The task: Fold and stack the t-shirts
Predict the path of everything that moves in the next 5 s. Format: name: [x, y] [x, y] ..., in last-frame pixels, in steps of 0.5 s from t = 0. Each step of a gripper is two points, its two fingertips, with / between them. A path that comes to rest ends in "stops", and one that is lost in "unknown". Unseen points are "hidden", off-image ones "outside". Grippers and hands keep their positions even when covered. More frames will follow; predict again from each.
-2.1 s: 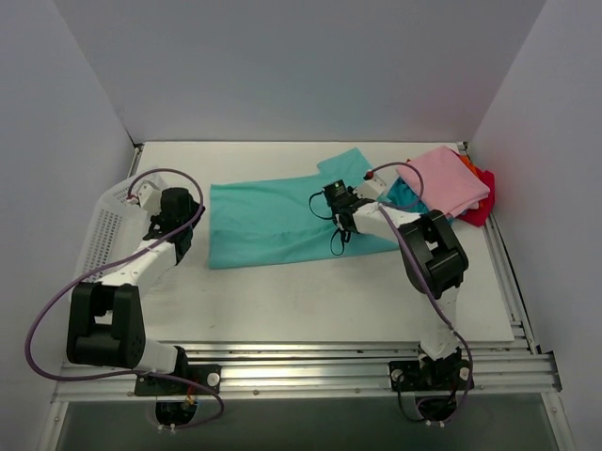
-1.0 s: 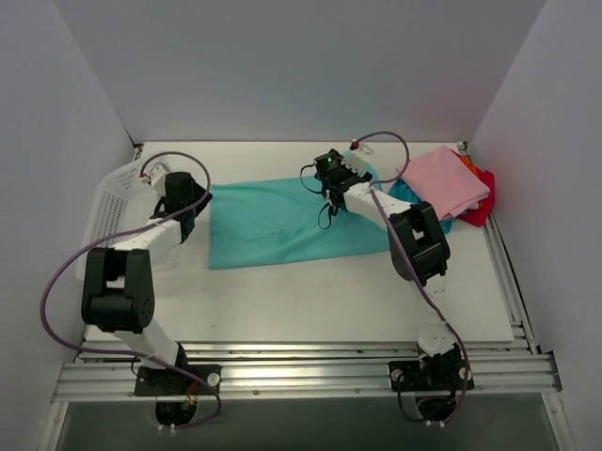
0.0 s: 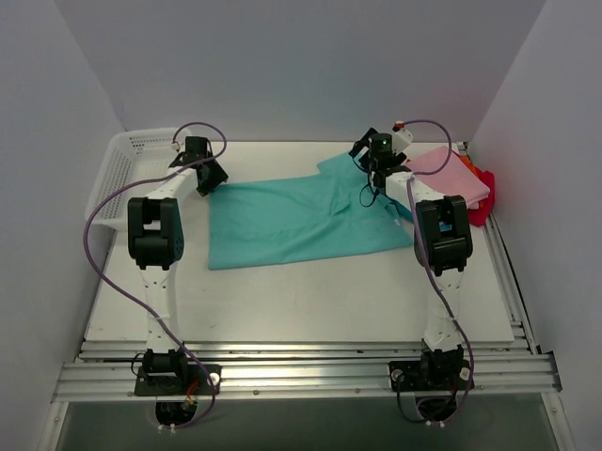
white plastic basket: [141, 178] [142, 177] [143, 177] [143, 177] [143, 177] [143, 177] [143, 177] [141, 179] [139, 184] [142, 185] [136, 193]
robot's left gripper: [211, 190]/[224, 179] [215, 183]/[216, 182] [217, 182]/[217, 182] [217, 182]/[217, 182] [217, 182]/[217, 182] [217, 182]/[217, 182] [219, 182]/[219, 182] [209, 172]/[209, 172] [204, 179]/[204, 179] [200, 190]/[200, 190] [201, 201]/[201, 201]
robot's right gripper: [357, 148]/[375, 163] [361, 145]/[379, 161] [356, 136]/[372, 150] [352, 137]/[366, 150] [345, 142]/[355, 149] [349, 151]/[349, 151] [356, 152]/[356, 152] [361, 137]/[361, 137] [363, 151]/[363, 151] [368, 158]/[368, 158] [368, 183]/[368, 183]

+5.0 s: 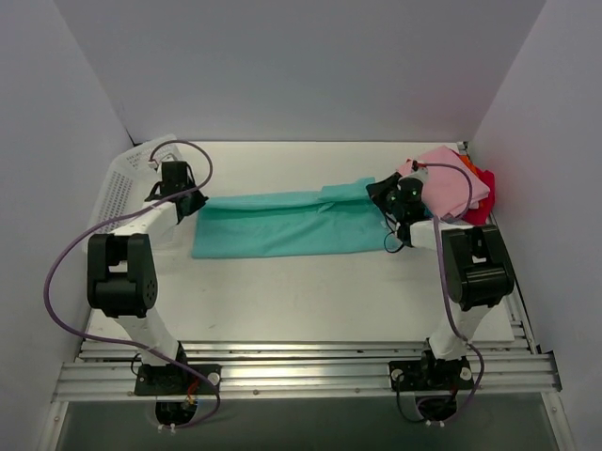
robot's left gripper: [202, 202]/[202, 202] [191, 219]/[209, 204] stops
robot's right gripper: [368, 186]/[368, 186] [373, 199]/[392, 217] [337, 165]/[358, 181] [316, 188]/[337, 201] [317, 180]/[338, 192] [318, 187]/[333, 196] [326, 200]/[326, 200] [321, 208]/[321, 208] [317, 238]/[345, 247] [355, 215]/[376, 227] [358, 216]/[368, 222]

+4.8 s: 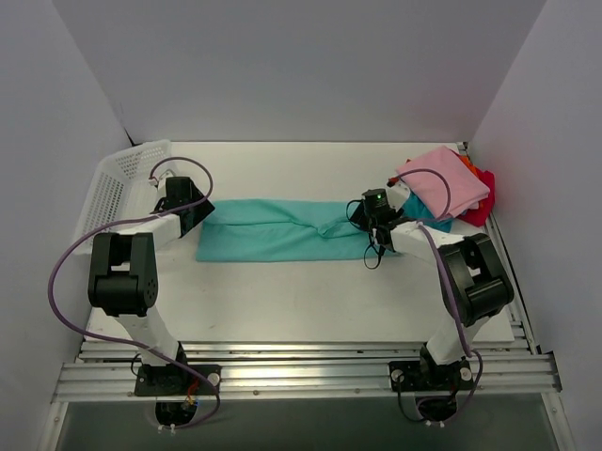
turquoise t-shirt: [294, 230] [294, 230] [294, 230] [294, 230] [294, 231] [293, 231] [293, 231] [287, 225] [280, 209] [276, 196] [276, 196]
robot's right gripper: [358, 215]/[372, 223] [356, 222]/[363, 226] [358, 226]/[358, 226] [363, 221]/[363, 221] [369, 240]/[369, 240] [358, 239]/[384, 252] [359, 243]/[386, 258] [364, 229]/[364, 229] [335, 170]/[336, 170] [341, 174]/[366, 185] [252, 232]/[279, 237]

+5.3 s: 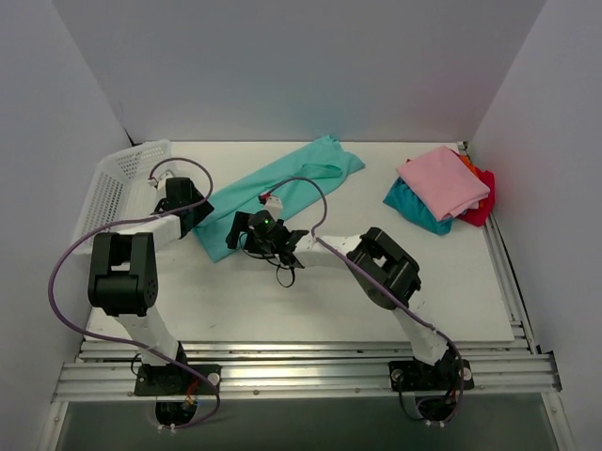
turquoise t-shirt: [276, 196] [276, 196] [279, 196] [310, 216] [341, 231] stops
white plastic basket: [128, 196] [128, 196] [126, 197] [126, 197] [140, 200] [154, 205] stops
robot's left gripper: [194, 220]/[208, 207] [194, 220]/[208, 207] [194, 220]/[208, 207] [194, 220]/[207, 207] [215, 192]/[235, 182] [260, 236]/[284, 232] [291, 314]/[313, 316] [287, 311]/[309, 311] [293, 304]/[314, 303] [306, 299]/[325, 298] [295, 291]/[310, 289]
robot's right gripper: [227, 240]/[253, 244] [227, 247]/[230, 247] [245, 250]/[245, 250] [322, 273]/[322, 273] [375, 254]/[400, 275] [355, 269]/[382, 283] [359, 291]/[388, 305] [361, 295]/[391, 309] [360, 293]/[388, 308] [363, 295]/[384, 306] [366, 286]/[390, 301]

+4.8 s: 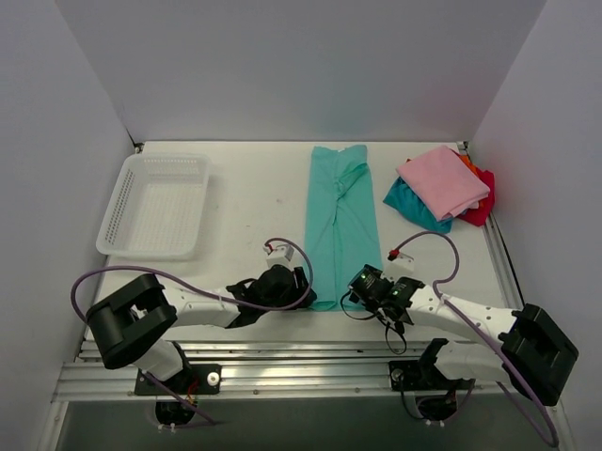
turquoise t-shirt: [341, 231] [341, 231] [341, 231] [341, 231] [341, 231] [341, 231] [340, 229] [337, 221] [336, 211] [333, 204] [332, 202]
robot's left gripper: [300, 297]/[316, 296] [297, 288]/[312, 286] [295, 293]/[309, 292] [291, 301]/[305, 300] [297, 304]/[311, 303] [311, 305]/[311, 305] [307, 292]/[307, 292] [300, 271]/[300, 271] [300, 240]/[300, 240] [295, 214]/[295, 214] [301, 196]/[301, 196]
robot's right gripper: [361, 295]/[386, 308] [375, 290]/[394, 304] [379, 303]/[383, 306] [380, 305]/[380, 305] [381, 304]/[381, 304] [381, 304]/[381, 304] [380, 291]/[380, 291] [371, 281]/[371, 281] [361, 249]/[361, 249] [356, 226]/[356, 226] [358, 217]/[358, 217]

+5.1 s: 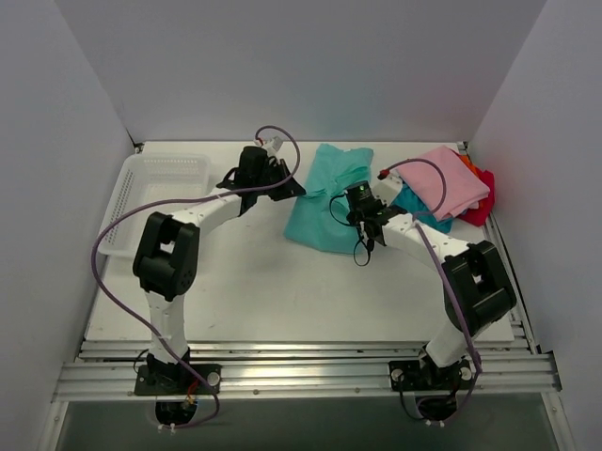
turquoise t-shirt: [331, 201] [331, 201] [331, 201] [331, 200] [331, 199] [330, 197] [319, 210] [306, 225] [301, 241] [291, 244] [285, 246]
robot's left gripper: [305, 191]/[305, 191] [304, 181]/[320, 175] [266, 199]/[285, 191] [272, 238]/[289, 231] [275, 232]/[292, 225] [281, 228]/[293, 222] [287, 229]/[287, 229] [287, 227]/[287, 227] [277, 242]/[277, 242] [258, 256]/[258, 256] [243, 245]/[243, 245]
robot's right gripper: [358, 215]/[358, 215] [354, 189]/[377, 207] [359, 213]/[385, 231] [344, 239]/[369, 255] [336, 237]/[357, 250] [343, 239]/[352, 245] [348, 245]/[348, 245] [355, 249]/[355, 249] [357, 248]/[357, 248] [335, 250]/[335, 250] [319, 237]/[319, 237]

